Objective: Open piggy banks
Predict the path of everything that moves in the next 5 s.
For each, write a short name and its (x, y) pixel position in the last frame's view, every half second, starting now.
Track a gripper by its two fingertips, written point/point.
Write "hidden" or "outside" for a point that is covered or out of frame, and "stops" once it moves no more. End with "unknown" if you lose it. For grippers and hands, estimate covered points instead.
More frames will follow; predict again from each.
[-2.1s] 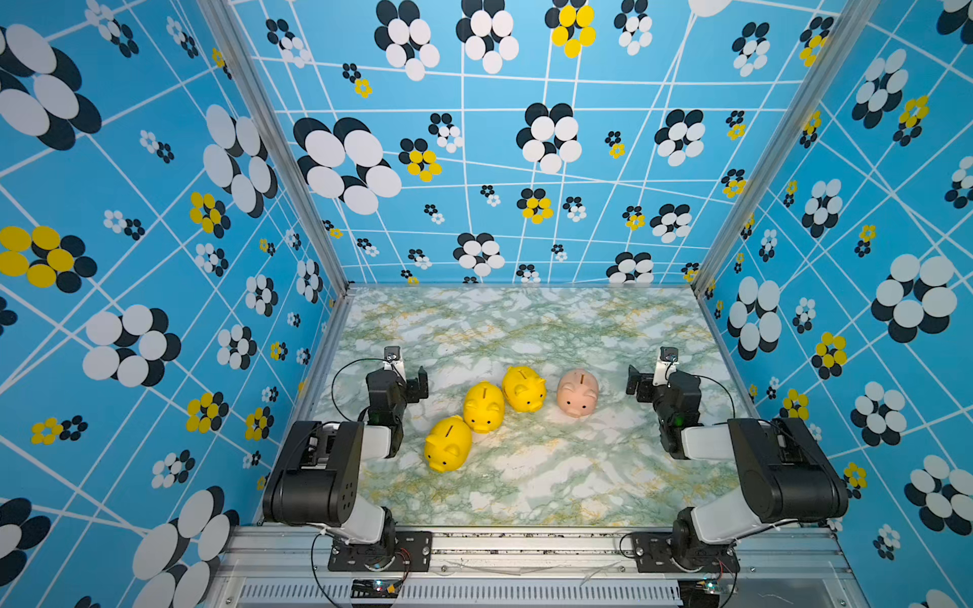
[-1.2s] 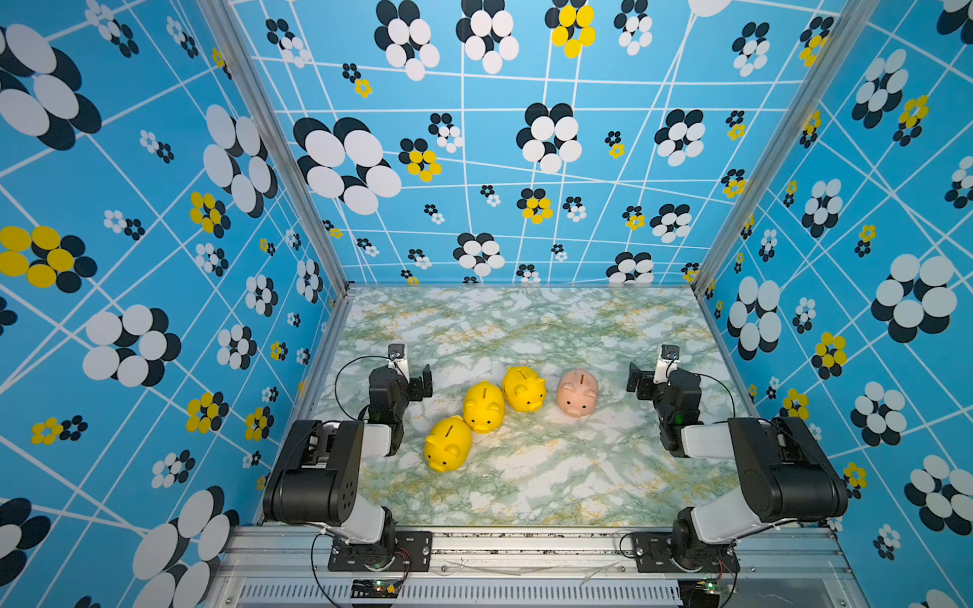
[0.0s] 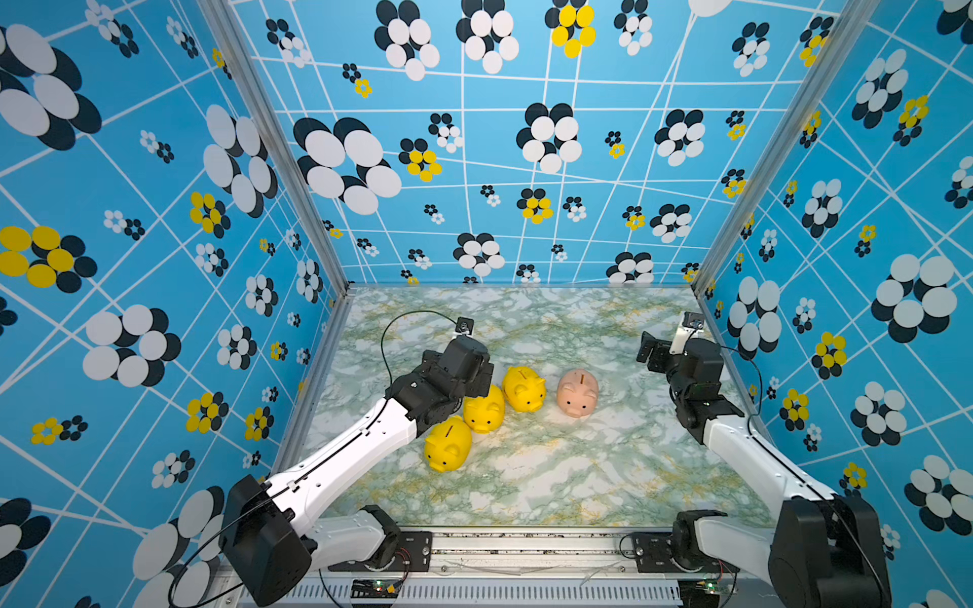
yellow piggy bank: (447, 444) (447, 444) (446, 445) (452, 448) (461, 451) (467, 443) (482, 427) hidden hidden (537, 465) (525, 445)
yellow piggy bank: (483, 406) (483, 406) (483, 406) (485, 406) (487, 405) (489, 397) (493, 378) (496, 368) stops
yellow piggy bank: (525, 389) (525, 389) (525, 389) (525, 389) (525, 389) (527, 385) (536, 377) stops
robot's left gripper: (440, 357)/(482, 366) (410, 428)/(456, 436) (414, 440)/(458, 439) (435, 443)/(476, 447) (442, 452)/(483, 461) (444, 447)/(483, 454) (470, 417)/(507, 423) (468, 420)/(505, 425) (478, 445)/(511, 454) (511, 468)/(540, 477) (499, 465)/(532, 465)
robot's right gripper: (644, 334)/(684, 341) (575, 394)/(606, 384) (548, 438)/(575, 424) (550, 431)/(579, 419) (552, 430)/(582, 417) (553, 434)/(583, 421) (558, 431)/(589, 421) (557, 430)/(586, 420) (559, 433)/(586, 421) (567, 443)/(595, 432) (563, 449)/(590, 438)

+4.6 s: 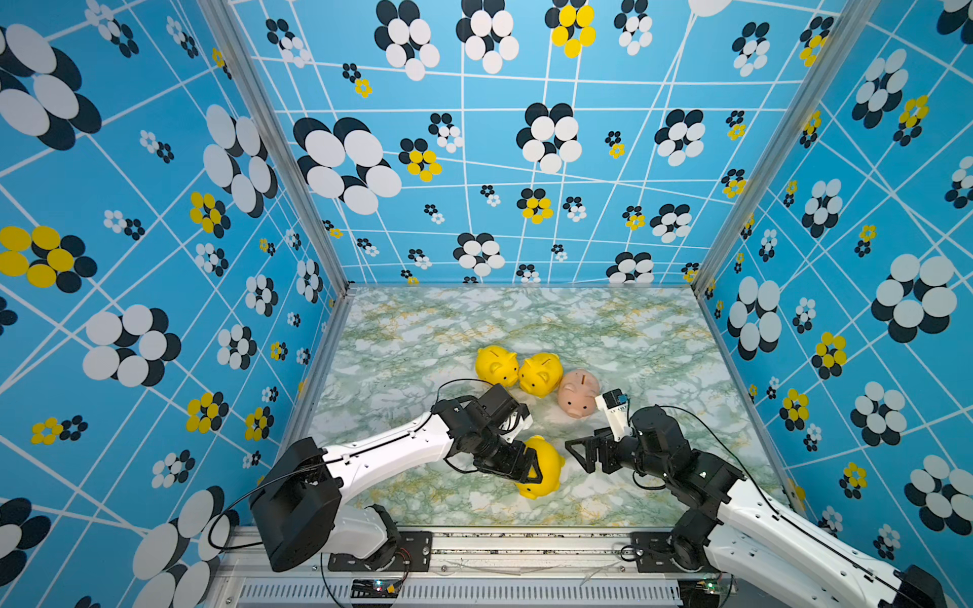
yellow piggy bank: (537, 465) (522, 439) (512, 420) (510, 414) (507, 413) (505, 417) (506, 419) (505, 420) (504, 420) (500, 433) (497, 432)
robot's left gripper: (511, 472)/(540, 479) (492, 460)/(526, 460) (486, 445)/(520, 444) (458, 429)/(493, 425) (455, 416)/(489, 409) (469, 416)/(498, 405) (469, 412)/(498, 401) (471, 414)/(501, 405) (481, 405)/(508, 397) (481, 414)/(508, 404) (473, 415)/(502, 407)
robot's right gripper: (566, 445)/(594, 434) (563, 448)/(590, 438) (560, 438)/(588, 432) (556, 427)/(581, 425) (530, 405)/(554, 403) (507, 399)/(530, 397) (514, 437)/(536, 430) (513, 412)/(535, 408) (504, 400)/(521, 401) (509, 419)/(521, 420) (517, 434)/(534, 434)

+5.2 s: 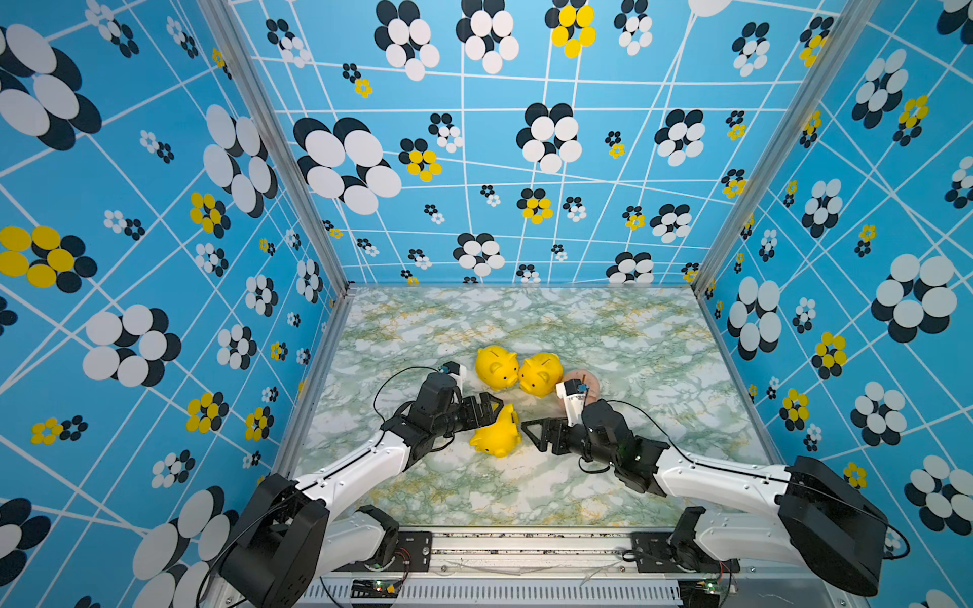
yellow piggy bank: (496, 430) (496, 434) (496, 434) (496, 430) (498, 426) (505, 423) (513, 421) stops
robot's left gripper: (473, 411)/(502, 403) (472, 410)/(502, 403) (478, 418)/(510, 418) (477, 414)/(511, 416) (478, 412)/(511, 413) (492, 410)/(522, 410) (502, 410)/(528, 411) stops

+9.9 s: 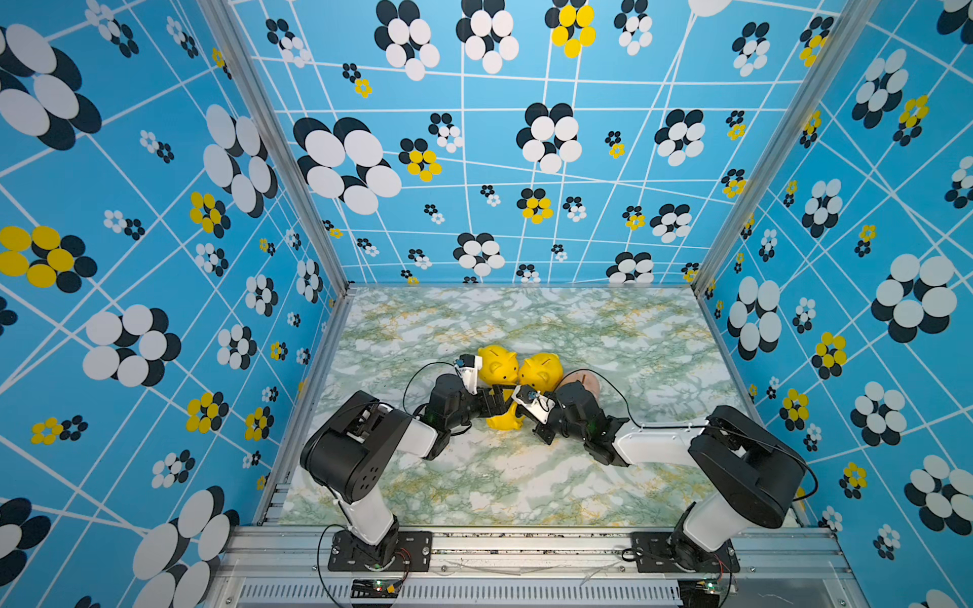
yellow piggy bank: (506, 407) (506, 407) (507, 408) (512, 410) (520, 413) (520, 413) (521, 415) (523, 417) (525, 420) (530, 422) (537, 424)
robot's left gripper: (496, 399)/(519, 396) (498, 399)/(520, 398) (499, 399)/(521, 398) (501, 399)/(523, 398) (508, 404)/(531, 403) (508, 404)/(530, 402) (509, 405)/(531, 403) (511, 406)/(533, 404) (511, 407)/(536, 406) (516, 409)/(541, 408) (528, 414)/(553, 413)
robot's right gripper: (517, 411)/(518, 410) (518, 414)/(519, 413) (519, 414)/(520, 413) (523, 414)/(523, 414) (530, 432)/(530, 431) (537, 430)/(540, 426) (537, 438)/(559, 415) (543, 418)/(559, 411) (549, 419)/(560, 427) (544, 419)/(558, 421) (549, 433)/(560, 427)

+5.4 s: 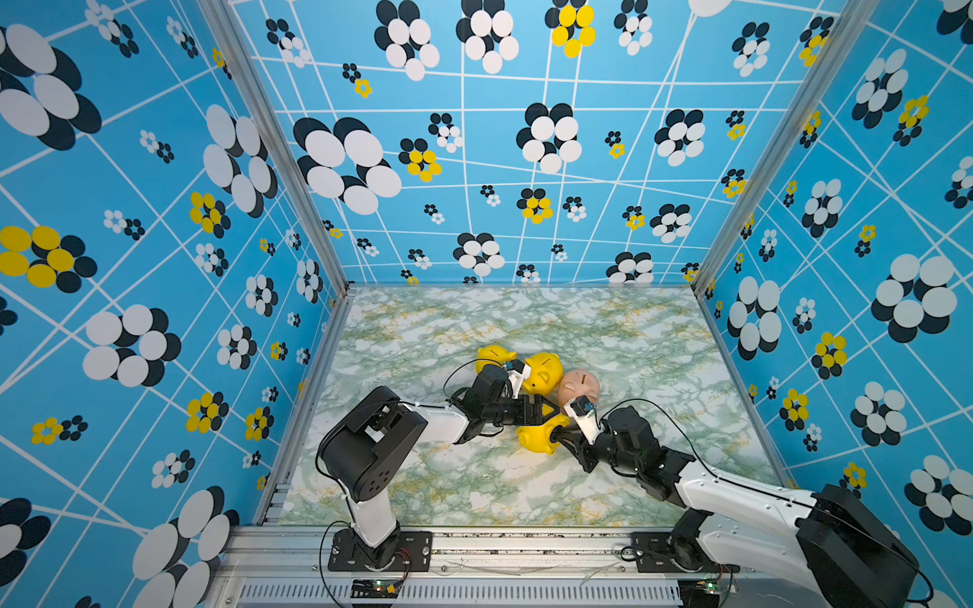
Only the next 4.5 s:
yellow piggy bank: (541, 429) (541, 430) (540, 429) (540, 429) (537, 427) (532, 421) (527, 414) stops
robot's left gripper: (532, 418)/(556, 417) (533, 421)/(557, 420) (531, 420)/(555, 417) (531, 421)/(555, 418) (528, 418)/(552, 414) (524, 413)/(548, 408) (517, 408)/(541, 403) stops
robot's right gripper: (556, 437)/(562, 431) (554, 438)/(559, 428) (552, 435)/(557, 426) (550, 439)/(555, 429) (548, 435)/(551, 429) (547, 427)/(549, 423) (541, 421)/(541, 420) (538, 413)/(538, 413) (540, 414)/(540, 414) (544, 419)/(544, 418)

